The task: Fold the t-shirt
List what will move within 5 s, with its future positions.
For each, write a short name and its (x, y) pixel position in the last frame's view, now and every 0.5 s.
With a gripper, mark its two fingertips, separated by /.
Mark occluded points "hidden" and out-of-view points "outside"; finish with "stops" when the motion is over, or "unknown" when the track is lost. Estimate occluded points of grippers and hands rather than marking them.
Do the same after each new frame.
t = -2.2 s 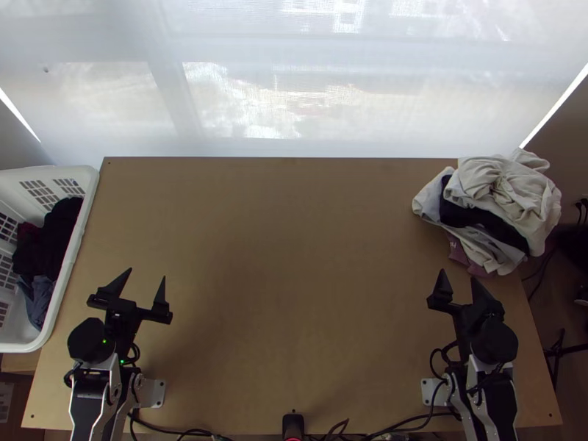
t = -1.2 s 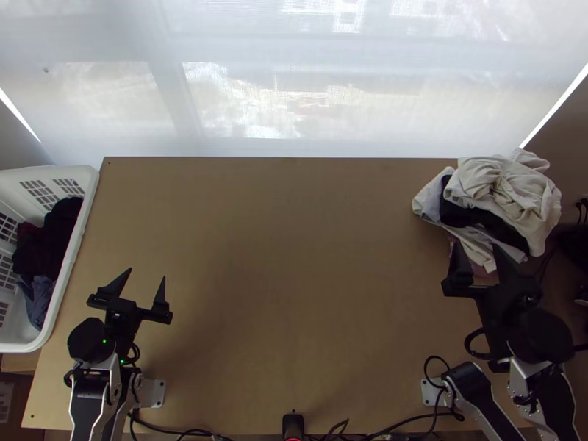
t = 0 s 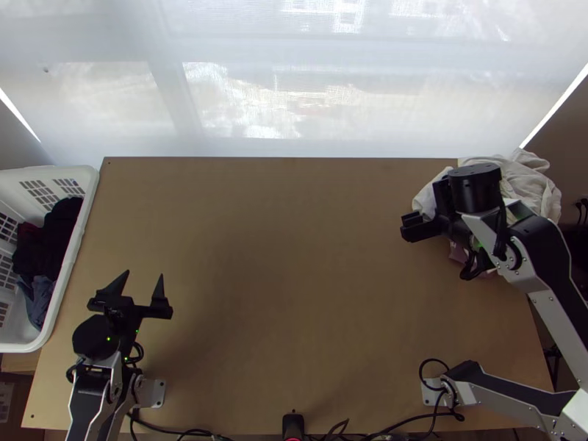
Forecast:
black garment: (51, 241) (51, 241) (51, 241) (51, 241) (51, 241) (51, 241) (51, 241) (51, 241) (50, 240) (50, 237) (45, 209)
dark printed t-shirt: (44, 255) (44, 255) (44, 255) (44, 255) (44, 255) (44, 255) (44, 255) (44, 255) (43, 254) (40, 252) (38, 232)
robot's left gripper: (130, 270)/(165, 275) (65, 244)/(99, 230) (23, 243)/(48, 219) (23, 245)/(43, 224) (39, 246)/(60, 229) (44, 257)/(64, 240) (56, 269)/(76, 253) (66, 270)/(79, 260) (68, 262)/(68, 262) (50, 249)/(50, 248) (23, 205)/(23, 205)
robot's right gripper: (405, 214)/(447, 201) (401, 218)/(440, 203) (407, 225)/(446, 212) (409, 233)/(448, 219) (419, 254)/(456, 236) (429, 260)/(466, 243) (436, 260)/(474, 244) (440, 260)/(478, 245) (440, 265)/(478, 249) (440, 267)/(478, 251) (442, 270)/(481, 255)

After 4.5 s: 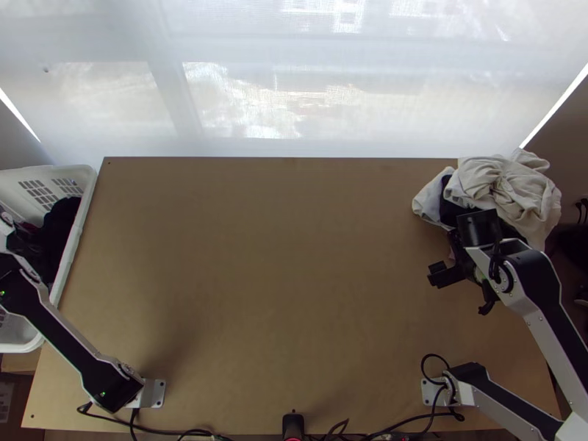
black garment: (50, 237) (45, 209) (40, 180) (35, 152) (147, 177) (210, 234) (217, 254) stops
dark printed t-shirt: (40, 252) (38, 232) (35, 211) (32, 191) (143, 216) (189, 249) (179, 263) stops
robot's left gripper: (50, 249)/(50, 248) (23, 205)/(23, 205) outside outside (135, 125)/(135, 125) (247, 249)/(247, 249) (260, 282)/(277, 303) (222, 249)/(246, 266) (172, 246)/(198, 256) (163, 245)/(190, 253) (182, 253)/(184, 254)
robot's right gripper: (440, 267)/(478, 251) (442, 270)/(481, 255) (446, 277)/(486, 262) (450, 285)/(491, 272) (455, 288)/(496, 277) (458, 289)/(500, 279) (458, 290)/(500, 280) (457, 289)/(500, 280) (456, 280)/(499, 269) (442, 267)/(484, 251) (410, 245)/(447, 223)

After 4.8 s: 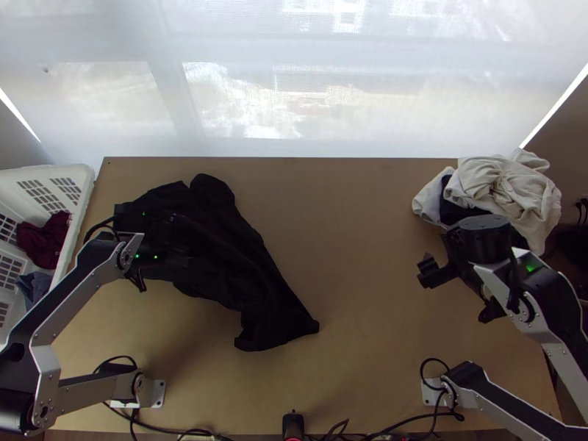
dark printed t-shirt: (180, 263) (175, 259) (171, 255) (121, 244) (76, 243) (58, 278) stops
robot's left gripper: (173, 250)/(192, 256) (178, 245)/(178, 245) (146, 211)/(146, 211) (11, 141)/(11, 141) outside outside outside (23, 253)/(58, 240) (72, 267)/(104, 259) (82, 272)/(108, 267) (81, 261)/(81, 261)
robot's right gripper: (424, 254)/(463, 234) (393, 236)/(428, 213) (386, 235)/(420, 211) (388, 234)/(422, 211) (389, 237)/(423, 213) (389, 239)/(423, 216) (390, 242)/(424, 218) (392, 243)/(425, 220) (393, 244)/(427, 220) (396, 245)/(431, 222) (401, 246)/(436, 224)

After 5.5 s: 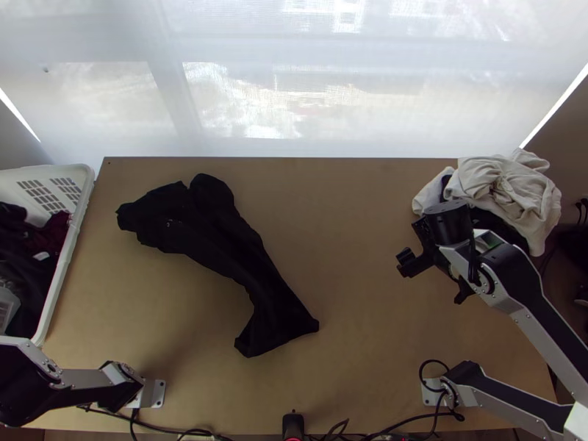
black garment: (223, 254) (223, 254) (223, 254) (223, 254) (223, 254) (228, 255) (238, 252) (264, 234) (290, 216) (292, 234) (294, 250)
dark printed t-shirt: (22, 276) (27, 290) (28, 296) stops
robot's left gripper: outside outside (27, 245)/(58, 230) (98, 227)/(128, 221) (119, 233)/(144, 229) (147, 229)/(147, 229) (161, 182)/(161, 182) (224, 116)/(224, 116) (299, 109)/(299, 109) (323, 148)/(323, 148) (326, 162)/(326, 162)
robot's right gripper: (404, 248)/(439, 227) (406, 249)/(441, 227) (409, 250)/(444, 229) (418, 257)/(454, 236) (422, 259)/(459, 237) (418, 259)/(454, 236) (405, 252)/(440, 227) (375, 242)/(407, 213) (360, 224)/(393, 195) (344, 183)/(380, 157) (331, 180)/(364, 154)

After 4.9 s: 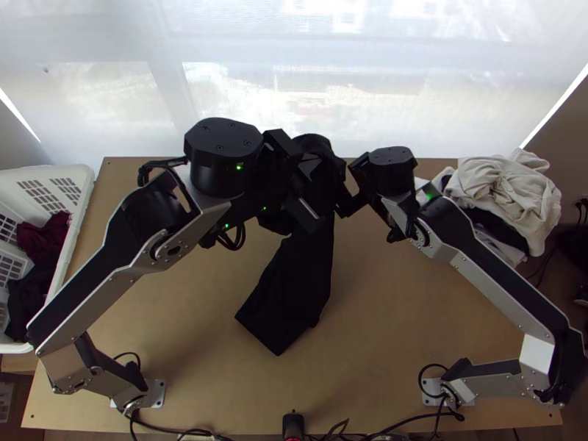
black garment: (294, 248) (292, 257) (293, 269) (293, 272) (293, 272) (293, 272) (293, 267) (296, 262) (298, 257) (300, 255) (302, 253)
robot's left gripper: (326, 160)/(326, 160) (323, 164)/(323, 164) (271, 177)/(299, 207) (189, 170)/(223, 189) (143, 191)/(179, 200) (146, 203)/(180, 211) (175, 222)/(206, 234) (219, 268)/(242, 288) (230, 295)/(249, 316) (231, 308)/(246, 325) (242, 323)/(243, 324)
robot's right gripper: (337, 180)/(369, 155) (316, 193)/(346, 164) (345, 204)/(377, 177) (311, 227)/(337, 197) (266, 236)/(284, 206) (280, 222)/(282, 218) (294, 186)/(294, 186) (317, 170)/(317, 170) (322, 169)/(322, 169) (327, 169)/(327, 169) (330, 168)/(330, 168)

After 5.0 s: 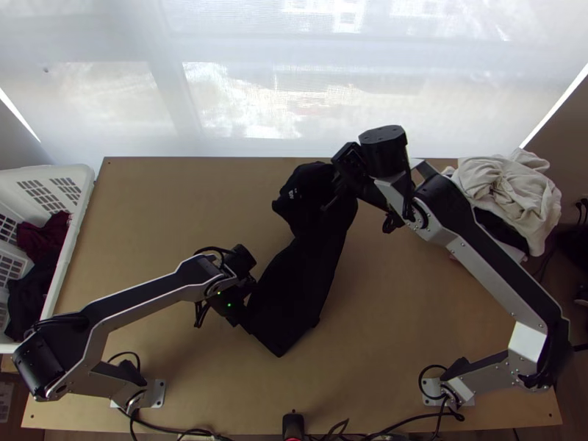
black garment: (302, 253) (304, 230) (297, 191) (272, 226) (259, 263) (257, 271) (257, 271) (257, 271) (257, 271) (256, 270) (252, 262)
robot's left gripper: (242, 323)/(243, 324) (235, 284)/(235, 284) (175, 190)/(175, 190) (118, 160)/(118, 160) (144, 193)/(144, 193) (153, 199)/(153, 199) (153, 200)/(153, 200) (151, 199)/(151, 199) (155, 197)/(155, 197) (156, 198)/(156, 198) (159, 202)/(159, 202)
robot's right gripper: (330, 168)/(330, 168) (345, 155)/(345, 155) (393, 122)/(393, 122) (386, 197)/(386, 196) (368, 279)/(393, 245) (357, 293)/(380, 257) (336, 345)/(345, 305) (321, 365)/(323, 327) (317, 344)/(322, 312) (318, 323)/(319, 318) (322, 286)/(323, 285)

